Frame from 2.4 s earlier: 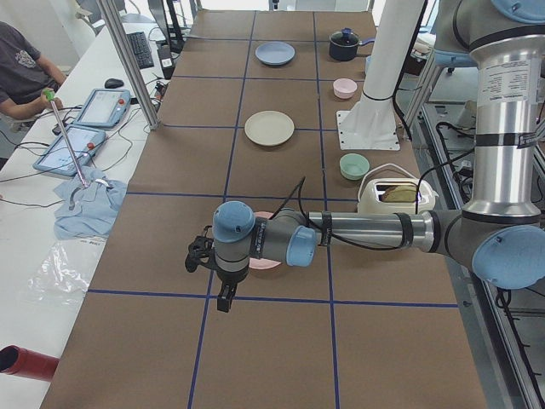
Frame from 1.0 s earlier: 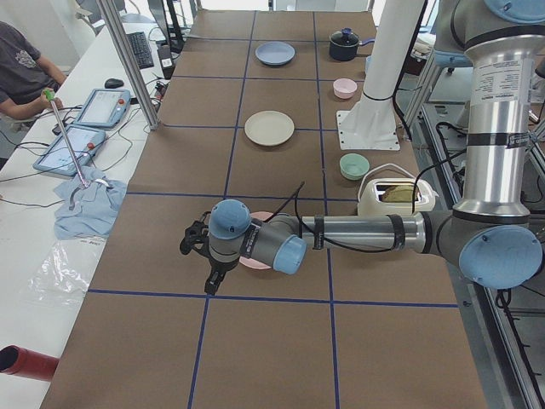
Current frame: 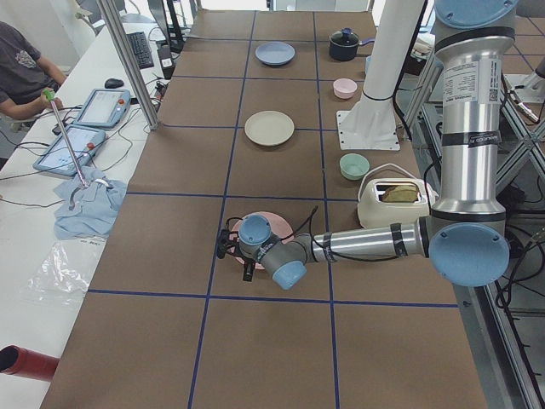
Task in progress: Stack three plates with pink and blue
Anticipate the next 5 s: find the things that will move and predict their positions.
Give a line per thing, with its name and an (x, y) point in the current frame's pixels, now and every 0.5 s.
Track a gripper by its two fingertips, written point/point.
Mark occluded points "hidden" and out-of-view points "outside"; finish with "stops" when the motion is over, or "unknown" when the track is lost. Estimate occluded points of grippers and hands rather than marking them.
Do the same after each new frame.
pink plate: (264, 240) (265, 240) (265, 240) (266, 235) (266, 225) (263, 212) (247, 173) (247, 140) (252, 126) (256, 113) (260, 115)
robot's left gripper: (248, 273)/(253, 249) (254, 275)/(257, 257) (256, 271)/(258, 264) (263, 266)/(263, 263) (264, 259)/(265, 257) (256, 241)/(257, 240) (244, 205)/(244, 204) (253, 166)/(253, 165) (261, 140)/(260, 139) (263, 133)/(263, 131) (267, 131)/(267, 130)
robot's right gripper: (268, 6)/outside (268, 6)/outside (268, 6)/outside (268, 6)/outside (268, 6)/outside (268, 6)/(268, 0) (265, 14)/(265, 8) (264, 28)/(264, 22) (266, 38)/(266, 31) (270, 42)/(270, 36) (273, 45)/(273, 38)

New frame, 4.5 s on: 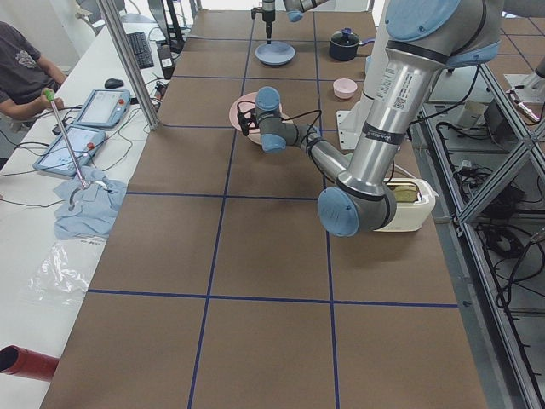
pink plate: (255, 112) (260, 115) (264, 117) (266, 120) (268, 124) stops
blue plate: (275, 53) (274, 55) (272, 57) (266, 54) (258, 49) (251, 59) (254, 87) (264, 111) (267, 119) (269, 124) (269, 124)
robot's left gripper: (263, 133)/(263, 132) (267, 131)/(267, 130) (271, 134)/(271, 132) (274, 137)/(274, 136) (270, 143)/(266, 126) (254, 154)/(251, 134) (240, 170)/(242, 150) (236, 178)/(240, 158) (236, 184)/(240, 163) (235, 190)/(239, 170) (228, 217)/(237, 197)
robot's right gripper: (270, 42)/(270, 35) (273, 45)/(273, 38) (273, 45)/(273, 44) (270, 38)/(270, 37) (264, 34)/(264, 34) (255, 46)/(255, 46) (257, 76)/(258, 76) (271, 97)/(271, 97) (275, 105)/(275, 105) (263, 94)/(266, 90) (258, 63)/(259, 55)

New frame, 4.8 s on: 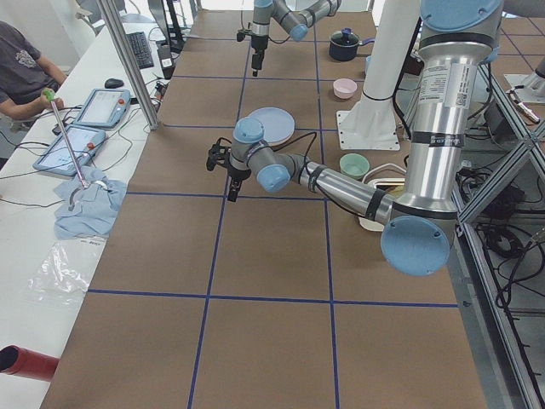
robot's left gripper: (232, 200)/(238, 179) (222, 239)/(234, 219) (213, 273)/(229, 251) (224, 296)/(236, 271) (241, 286)/(250, 259) (243, 293)/(252, 265) (243, 307)/(254, 278) (244, 308)/(254, 279) stops
robot's right gripper: (256, 77)/(260, 70) (260, 48)/(259, 39) (267, 24)/(264, 17) (271, 18)/(270, 11) (272, 11)/(273, 4) (273, 6)/outside (274, 5)/outside (281, 2)/outside stops

